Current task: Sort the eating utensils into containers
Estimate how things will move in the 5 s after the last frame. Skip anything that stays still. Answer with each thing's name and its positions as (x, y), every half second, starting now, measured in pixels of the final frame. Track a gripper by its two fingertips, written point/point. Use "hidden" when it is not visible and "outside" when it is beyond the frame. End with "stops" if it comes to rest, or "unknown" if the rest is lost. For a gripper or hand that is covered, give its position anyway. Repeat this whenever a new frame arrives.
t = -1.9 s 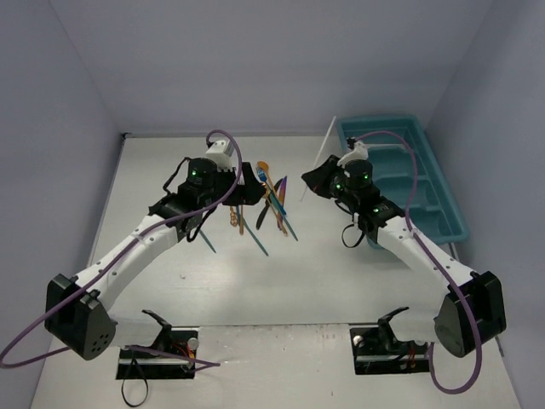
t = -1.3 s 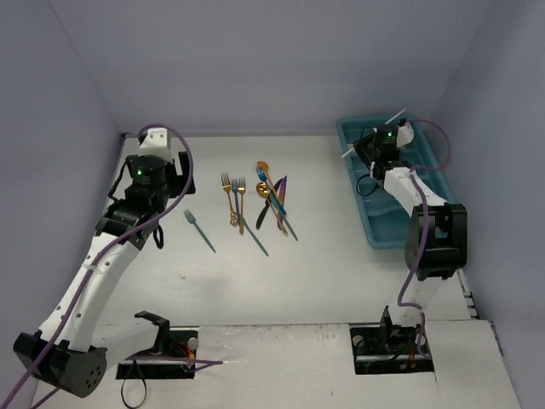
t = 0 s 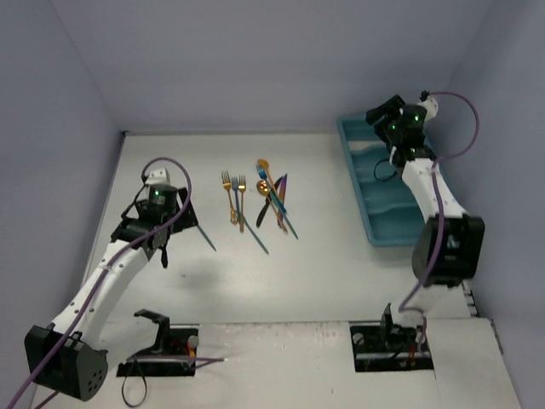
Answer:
teal plastic fork: (200, 231) (200, 231) (200, 231) (213, 228) (247, 216) (262, 219) (276, 222) (296, 213) (337, 190) (378, 174) (382, 175)
robot's left gripper: (164, 226)/(189, 218) (188, 236)/(203, 231) (193, 230)/(201, 227) (200, 223)/(202, 222) (251, 198)/(254, 199) (280, 208)/(282, 209) (289, 212)/(291, 213) (285, 206)/(295, 213) (223, 181)/(250, 187) (175, 191)/(204, 192) (174, 192)/(203, 193)
robot's right gripper: (368, 115)/(380, 129) (346, 164)/(364, 172) (344, 191)/(362, 198) (334, 197)/(352, 202) (304, 203)/(321, 204) (291, 197)/(307, 197) (292, 193)/(303, 193) (299, 191)/(302, 191) (359, 169)/(362, 170) (411, 149)/(413, 150) (401, 150)/(408, 155)

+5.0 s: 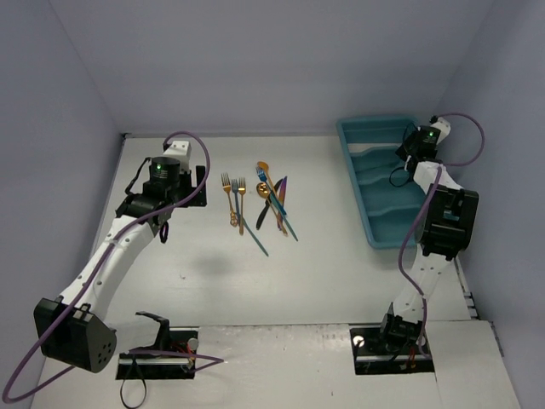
robot's right gripper: (402, 149)/(409, 154) (389, 134)/(403, 140) (299, 152)/(314, 151) (280, 191)/(287, 188) (270, 187)/(275, 185) (271, 187)/(275, 185) (270, 189)/(274, 186) (270, 186)/(274, 183) (268, 187)/(273, 184) stops

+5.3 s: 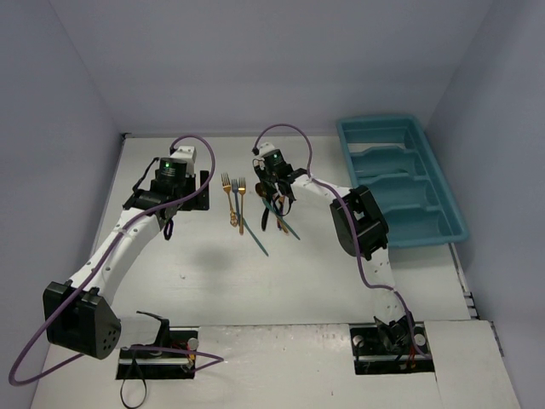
shiny blue metal fork: (270, 191) (270, 191) (270, 191) (270, 191) (271, 192) (272, 193) (274, 192) (274, 192) (274, 194) (281, 179) (294, 152)
robot's right gripper: (265, 188)/(270, 185) (265, 183)/(272, 180) (258, 168)/(264, 165) (259, 179)/(265, 176) (261, 182)/(267, 180) (265, 185)/(272, 183) (272, 187)/(279, 185) (270, 190)/(276, 188) (269, 194)/(275, 192) (271, 193)/(274, 193) (271, 170)/(274, 169)

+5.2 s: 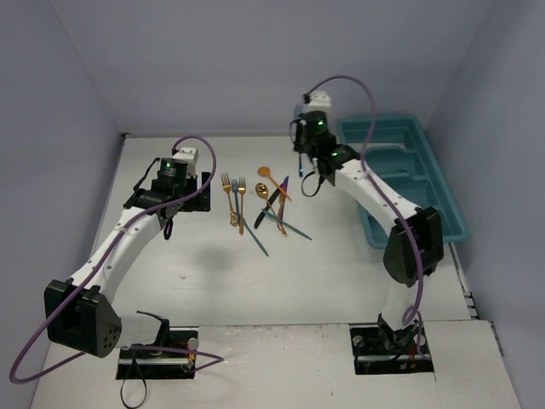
shiny blue metal fork: (299, 141) (377, 152) (382, 164) (384, 169) stops
ornate gold fork: (230, 199) (230, 199) (230, 199) (230, 199) (230, 199) (229, 199) (228, 199) (232, 195) (247, 183) (264, 180) (279, 188)
robot's left gripper: (180, 200)/(207, 202) (178, 200)/(205, 201) (178, 200)/(205, 201) (182, 202)/(209, 203) (212, 210)/(236, 211) (216, 203)/(234, 201) (221, 200)/(233, 199) (225, 197)/(227, 197) (234, 171)/(236, 170) (272, 183)/(274, 183) (281, 187)/(283, 187)
robot's right gripper: (300, 136)/(302, 136) (390, 145)/(391, 147) (388, 157)/(390, 160) (384, 151)/(389, 160) (376, 153)/(384, 162) (357, 196)/(366, 202) (352, 211)/(361, 216) (352, 212)/(361, 217) (335, 203)/(346, 206) (281, 204)/(293, 204) (274, 200)/(285, 200)

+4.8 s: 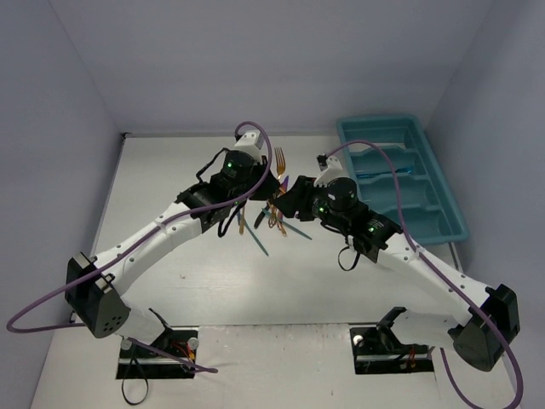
ornate gold fork: (277, 187) (282, 190) (293, 182) (361, 159) (381, 158) (383, 165) (384, 170) stops
dark blue plastic fork: (238, 201) hidden hidden (238, 201) (238, 201) (238, 201) (238, 201) (238, 201) (238, 201) (236, 199) (238, 187)
robot's left gripper: (278, 185)/(280, 185) (283, 187)/(285, 187) (259, 186)/(282, 186) (215, 205)/(243, 205) (202, 218)/(230, 218) (205, 225)/(233, 225) (216, 215)/(241, 215) (225, 198)/(242, 197) (229, 201)/(240, 200) (235, 196)/(237, 196) (241, 176)/(243, 176)
robot's right gripper: (274, 201)/(287, 201) (275, 200)/(283, 200) (287, 192)/(290, 192) (359, 162)/(361, 164) (377, 152)/(378, 155) (386, 153)/(390, 164) (382, 137)/(390, 149) (365, 157)/(375, 167) (361, 177)/(371, 186) (358, 189)/(369, 198) (318, 196)/(331, 199)

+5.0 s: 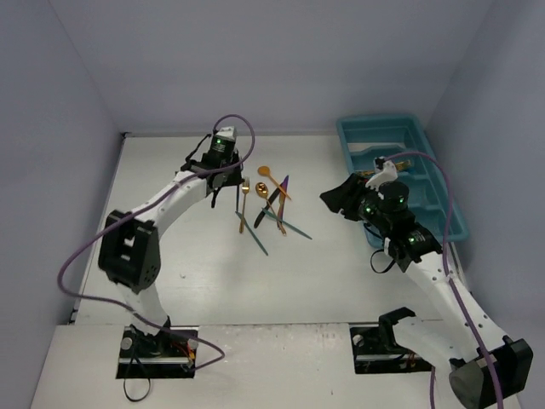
dark blue plastic fork: (238, 187) (268, 181) (277, 187) (290, 181) (360, 164) (381, 162) (382, 169) stops
plain gold fork: (244, 205) (244, 205) (244, 205) (244, 205) (244, 205) (244, 205) (244, 205) (244, 205) (244, 205) (244, 204) (246, 191)
robot's left gripper: (239, 179)/(241, 179) (268, 174)/(271, 174) (277, 179)/(279, 179) (258, 180)/(278, 180) (216, 194)/(242, 194) (210, 224)/(234, 225) (219, 221)/(243, 223) (228, 198)/(246, 198) (236, 204)/(247, 204) (242, 198)/(246, 198) (244, 191)/(246, 191)
robot's right gripper: (322, 195)/(335, 199) (274, 201)/(287, 200) (269, 193)/(278, 193) (282, 186)/(285, 186) (356, 166)/(358, 168) (382, 154)/(384, 158) (388, 146)/(395, 159) (395, 152)/(406, 165) (368, 185)/(381, 194) (363, 200)/(377, 208) (352, 195)/(370, 202)

